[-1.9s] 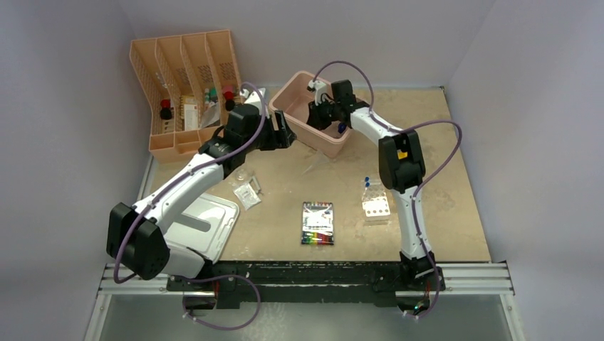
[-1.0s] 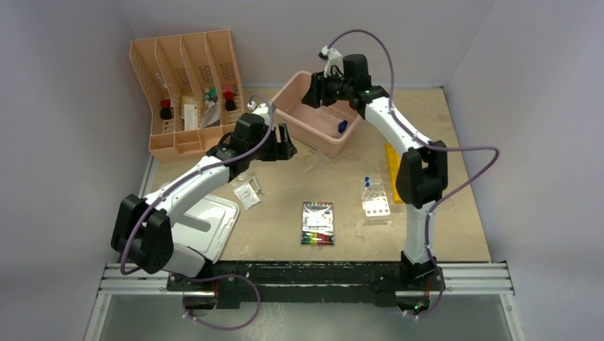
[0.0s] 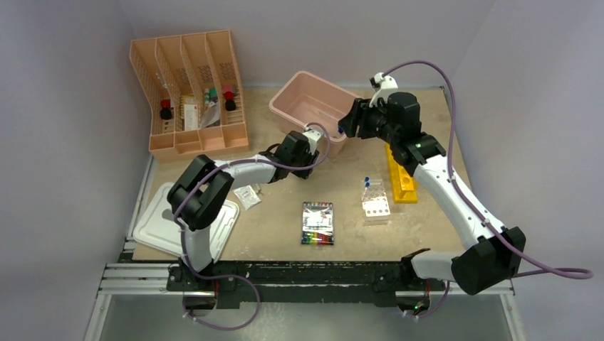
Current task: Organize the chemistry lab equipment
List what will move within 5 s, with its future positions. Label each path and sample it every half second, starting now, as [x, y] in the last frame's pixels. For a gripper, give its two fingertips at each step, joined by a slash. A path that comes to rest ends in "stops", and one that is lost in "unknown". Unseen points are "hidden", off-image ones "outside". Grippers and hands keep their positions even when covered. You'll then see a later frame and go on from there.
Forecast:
clear plastic funnel: [316, 162] [315, 163] [313, 164] hidden hidden hidden hidden hidden [334, 133] hidden [334, 133]
robot's left gripper: [304, 166]/[312, 170] [309, 166]/[311, 168] [305, 171]/[306, 172] [318, 132]/[319, 133] [331, 114]/[332, 114] [341, 125]/[342, 125] [338, 131]/[344, 133] [332, 103]/[344, 106] [229, 110]/[257, 104] [190, 146]/[214, 133] [174, 155]/[195, 137]
robot's right gripper: [340, 122]/[354, 120] [339, 124]/[353, 123] [337, 121]/[351, 120] [330, 106]/[346, 104] [349, 104]/[365, 109] [363, 111]/[379, 118] [361, 114]/[377, 122] [361, 113]/[376, 121] [347, 115]/[365, 121] [279, 138]/[302, 131] [241, 170]/[260, 155]

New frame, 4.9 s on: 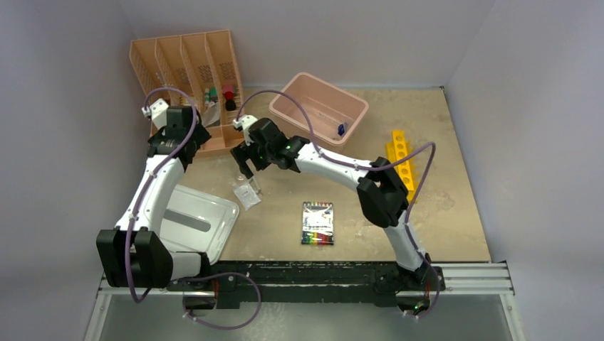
robot's left gripper: [177, 153]/[198, 136] [165, 164]/[184, 143] [162, 170]/[181, 149] [162, 170]/[181, 149] [162, 170]/[181, 148] [165, 169]/[184, 148] [192, 161]/[213, 144] [217, 145]/[236, 136] [227, 144]/[246, 138] stops
robot's right gripper: [243, 170]/[261, 154] [234, 174]/[251, 159] [233, 174]/[245, 163] [232, 174]/[244, 160] [230, 167]/[240, 156] [233, 140]/[245, 128] [309, 93]/[325, 88] [322, 109]/[337, 105] [319, 116]/[332, 111] [321, 110]/[335, 104] [310, 112]/[322, 106]

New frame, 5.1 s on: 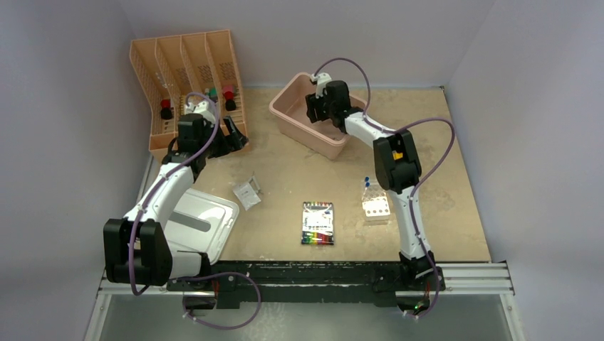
clay wire triangle: [252, 185] [252, 185] [252, 185] [252, 185] [252, 185] [250, 186] [245, 188] [246, 188] [250, 184] [256, 172] [285, 111]
robot's left gripper: [228, 145]/[247, 139] [227, 145]/[247, 139] [220, 150]/[241, 142] [209, 166]/[227, 155] [195, 177]/[213, 164] [188, 177]/[207, 163] [184, 176]/[203, 162] [183, 177]/[202, 164] [185, 178]/[204, 164] [188, 173]/[206, 160] [198, 171]/[217, 158]
robot's right gripper: [309, 113]/[321, 108] [305, 113]/[321, 106] [302, 84]/[320, 76] [260, 127]/[274, 117] [253, 173]/[264, 164] [254, 184]/[264, 174] [249, 181]/[259, 171] [247, 183]/[256, 174] [257, 178]/[257, 177] [266, 158]/[267, 157] [291, 106]/[291, 106]

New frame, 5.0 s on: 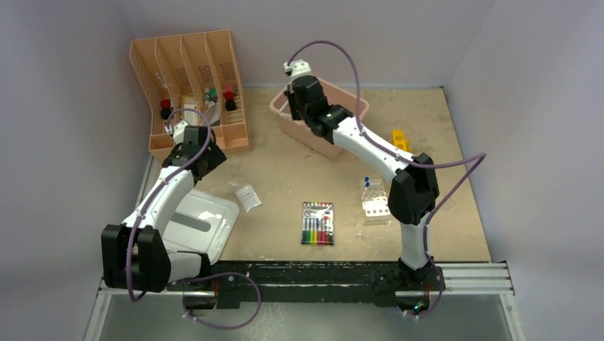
clay wire triangle: [287, 107] [316, 105] [318, 127] [318, 124] [320, 126] [324, 128] hidden [325, 128] stops
robot's left gripper: [200, 171]/[218, 158] [208, 174]/[228, 162] [211, 175]/[230, 163] [211, 175]/[231, 163] [212, 175]/[232, 163] [214, 175]/[233, 163] [215, 186]/[234, 175] [227, 195]/[238, 188] [238, 194]/[242, 191] stops
robot's right gripper: [296, 103]/[296, 103] [319, 103]/[319, 103] [311, 120]/[312, 120] [321, 119]/[321, 118] [326, 127]/[326, 127] [324, 128]/[333, 127] [294, 110]/[307, 106] [262, 168]/[273, 163] [259, 186]/[267, 182] [250, 189]/[256, 187] [253, 191]/[253, 191]

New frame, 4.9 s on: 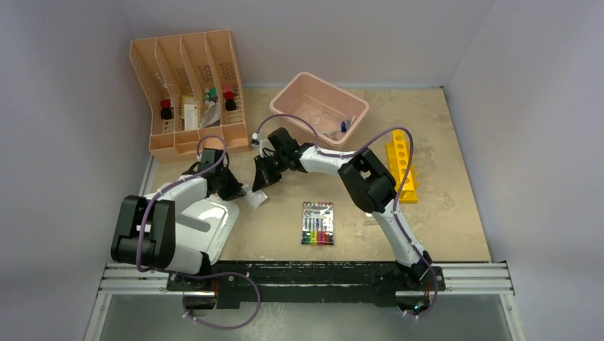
small white plastic packet: [256, 196] [268, 150] [306, 109] [316, 122] [315, 124] [310, 124] hidden [310, 124] stops
white bin lid: [187, 220] [187, 220] [187, 220] [187, 220] [187, 220] [187, 220] [187, 220] [187, 220] [187, 220] [190, 222] [203, 223]
robot's left gripper: [243, 194]/[245, 192] [236, 170]/[241, 167] [229, 161]/[243, 153] [229, 161]/[245, 152] [229, 157]/[244, 148] [220, 156]/[237, 147] [165, 125]/[183, 108] [153, 100]/[173, 84] [166, 111]/[186, 96] [171, 113]/[190, 99] [172, 113]/[191, 99]
robot's right gripper: [253, 191]/[253, 191] [269, 144]/[269, 144] [316, 90]/[316, 90] [318, 116]/[318, 116] [314, 122]/[320, 118] [315, 97]/[324, 92] [266, 147]/[276, 138] [242, 188]/[250, 175] [222, 199]/[227, 190] [222, 205]/[226, 197] [243, 201]/[244, 199]

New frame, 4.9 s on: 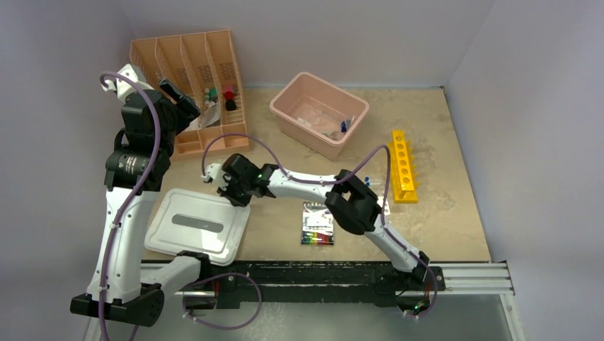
white bin lid: [197, 225] [238, 210] [249, 205] [249, 205] [248, 192] [266, 160] [293, 124] [302, 116] [304, 117] [304, 91] [314, 86]
robot's left gripper: [172, 113]/[191, 99] [176, 117]/[195, 103] [178, 115]/[196, 100] [181, 124]/[198, 110] [184, 145]/[202, 131] [196, 137]/[214, 124] [234, 133]/[248, 123] [267, 111]/[271, 103] [269, 96]/[270, 93] [268, 75]/[269, 73] [279, 74]/[279, 71]
robot's right gripper: [235, 202]/[236, 200] [284, 192]/[287, 187] [267, 184]/[270, 179] [266, 180]/[266, 180] [271, 169]/[271, 169] [289, 139]/[290, 138] [329, 109]/[329, 108] [335, 104]/[335, 104] [334, 105]/[334, 105] [332, 95]/[348, 93] [358, 81]/[374, 90]

